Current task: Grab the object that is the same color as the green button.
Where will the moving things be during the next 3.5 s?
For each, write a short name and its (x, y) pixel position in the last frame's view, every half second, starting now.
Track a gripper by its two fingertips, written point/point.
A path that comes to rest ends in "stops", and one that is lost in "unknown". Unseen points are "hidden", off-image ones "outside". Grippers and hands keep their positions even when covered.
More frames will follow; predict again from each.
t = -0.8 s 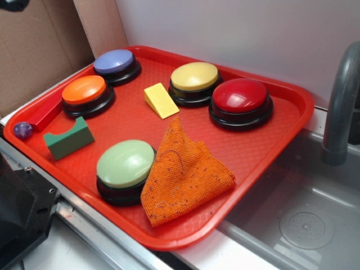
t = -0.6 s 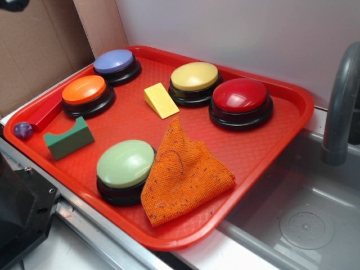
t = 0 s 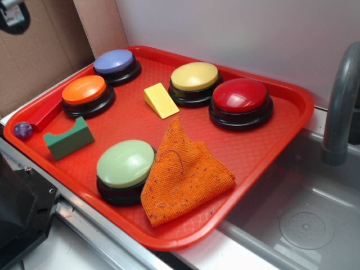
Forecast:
green arch block: (69, 140) (69, 140) (69, 140) (69, 140) (69, 140) (65, 138) (62, 108) (70, 70)
robot's right gripper: (1, 23)/(25, 33) (26, 64)/(49, 78) (48, 98)/(72, 113) (63, 122)/(86, 139) (66, 136)/(87, 151) (71, 143)/(82, 150) (69, 112)/(82, 117) (81, 62)/(94, 66)

